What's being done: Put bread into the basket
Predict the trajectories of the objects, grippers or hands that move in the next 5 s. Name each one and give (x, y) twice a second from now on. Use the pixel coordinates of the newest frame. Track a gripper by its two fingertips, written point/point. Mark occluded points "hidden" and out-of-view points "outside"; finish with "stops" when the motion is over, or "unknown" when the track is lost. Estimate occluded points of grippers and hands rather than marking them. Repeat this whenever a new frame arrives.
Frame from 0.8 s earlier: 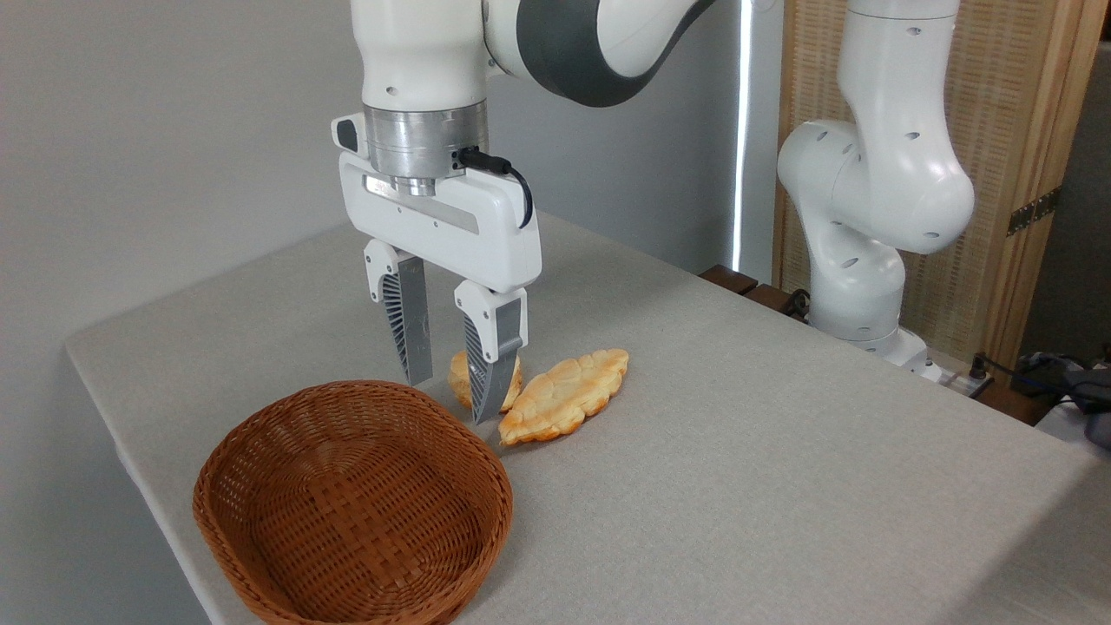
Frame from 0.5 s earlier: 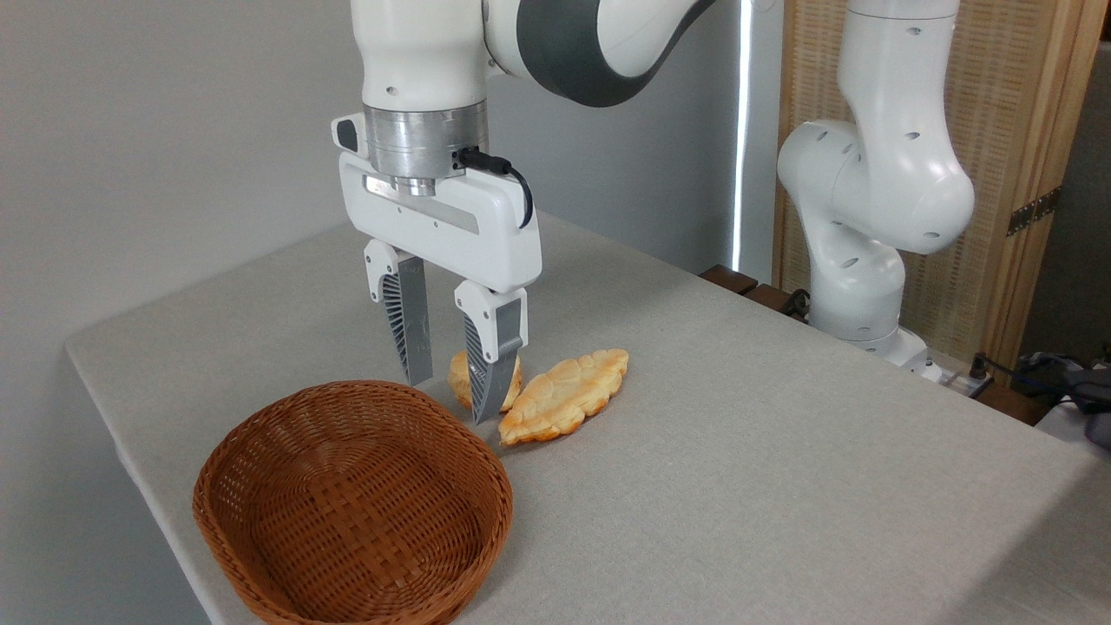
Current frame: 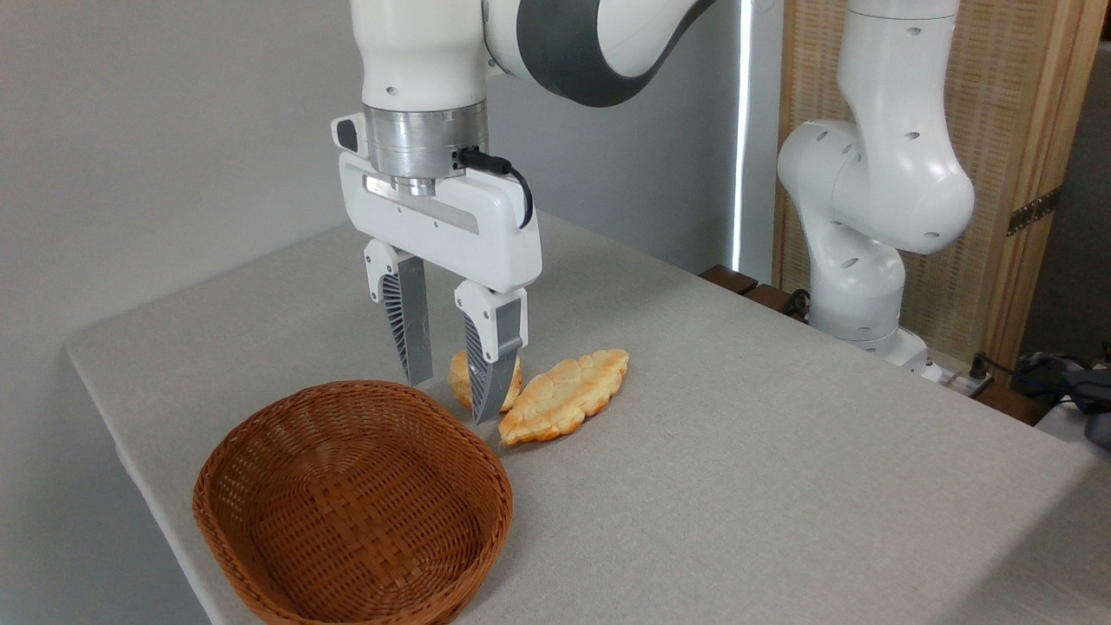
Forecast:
round bread roll: (484, 379) (484, 379) (484, 379) (484, 379) (484, 379) (484, 379) (484, 380) (484, 382) (482, 377) (461, 354) (405, 351)
robot gripper: (420, 380)/(477, 422) (424, 380)/(483, 420) (467, 365)/(513, 405) (490, 348)/(517, 384) (485, 342)/(493, 372) (483, 353)/(490, 384) (484, 363)/(490, 392) (484, 373)/(490, 401) (481, 373)/(484, 392) (459, 352)/(463, 366) (398, 347)/(409, 363)

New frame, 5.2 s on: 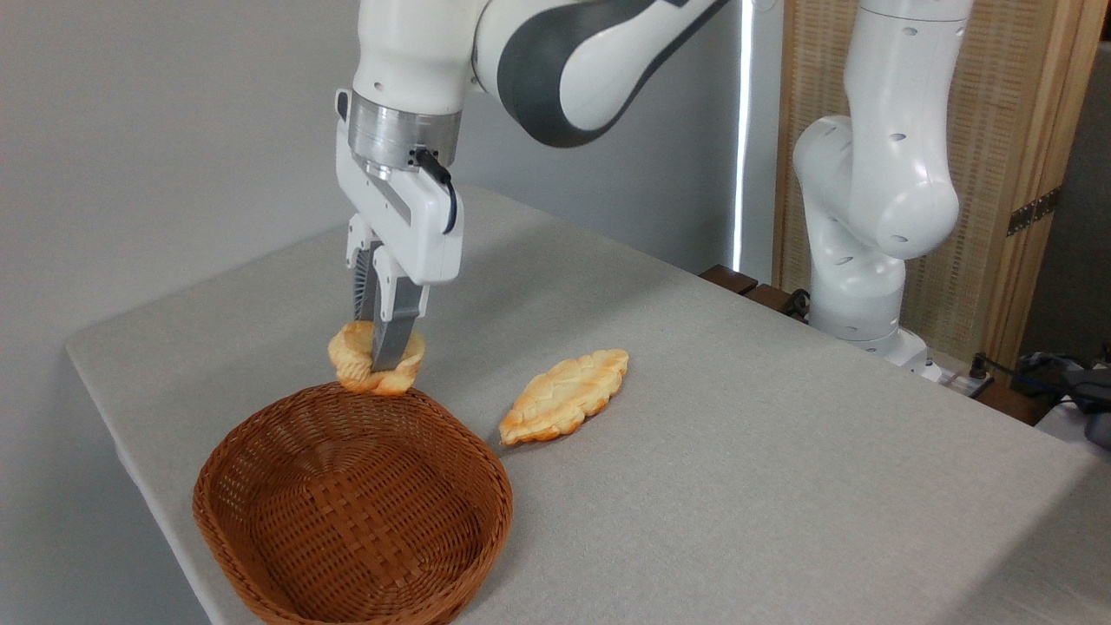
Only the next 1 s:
round bread roll: (377, 358) (318, 456) (345, 497)
robot gripper: (366, 352)/(380, 370) (359, 397)/(383, 431) (369, 397)/(411, 443)

